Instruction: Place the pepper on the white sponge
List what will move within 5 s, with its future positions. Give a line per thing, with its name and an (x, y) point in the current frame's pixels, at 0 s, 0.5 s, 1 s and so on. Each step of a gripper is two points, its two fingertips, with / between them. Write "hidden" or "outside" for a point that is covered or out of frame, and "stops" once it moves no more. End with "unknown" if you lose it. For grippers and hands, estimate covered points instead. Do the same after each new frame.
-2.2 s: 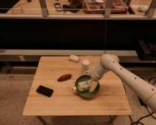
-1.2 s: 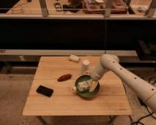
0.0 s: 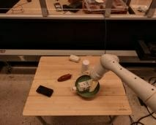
dark red pepper: (65, 78) (65, 78) (65, 78) (65, 78) (65, 78) (65, 78) (65, 75) (67, 70) (71, 64) (74, 60) (77, 58)
robot's right gripper: (89, 90)/(83, 75) (82, 81)/(81, 67) (77, 75)/(78, 63) (74, 82)/(73, 69) (68, 82)/(68, 70) (68, 82)/(67, 71) (67, 77)/(68, 74) (69, 69)/(69, 68) (72, 59)/(72, 58) (77, 58)/(77, 58) (78, 56)/(79, 55)

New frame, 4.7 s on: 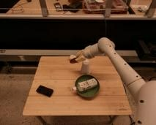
dark red pepper: (75, 60) (77, 56) (78, 53) (78, 49) (78, 46) (76, 46) (76, 47) (76, 49) (77, 50) (78, 50) (78, 51)
robot's right gripper: (77, 57)/(77, 57) (79, 55)/(79, 54) (80, 49)/(80, 49) (79, 45)/(80, 44) (79, 45)/(79, 44) (78, 45)/(78, 44) (77, 45)/(77, 44) (78, 49)/(78, 48) (78, 50)/(78, 49) (79, 48)/(79, 47) (78, 50)/(78, 49)

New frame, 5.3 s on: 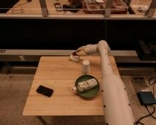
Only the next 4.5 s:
dark red pepper: (77, 53) (77, 53) (76, 54) (76, 54) (75, 55) (75, 55) (75, 55) (78, 57) (81, 58) (81, 59)
robot's right gripper: (78, 51)/(78, 51) (77, 53)/(77, 53) (76, 54)/(77, 53) (76, 53)/(77, 52) (76, 54)/(76, 53) (75, 55)/(76, 52) (75, 59)/(78, 49) (75, 59)/(79, 48) stops

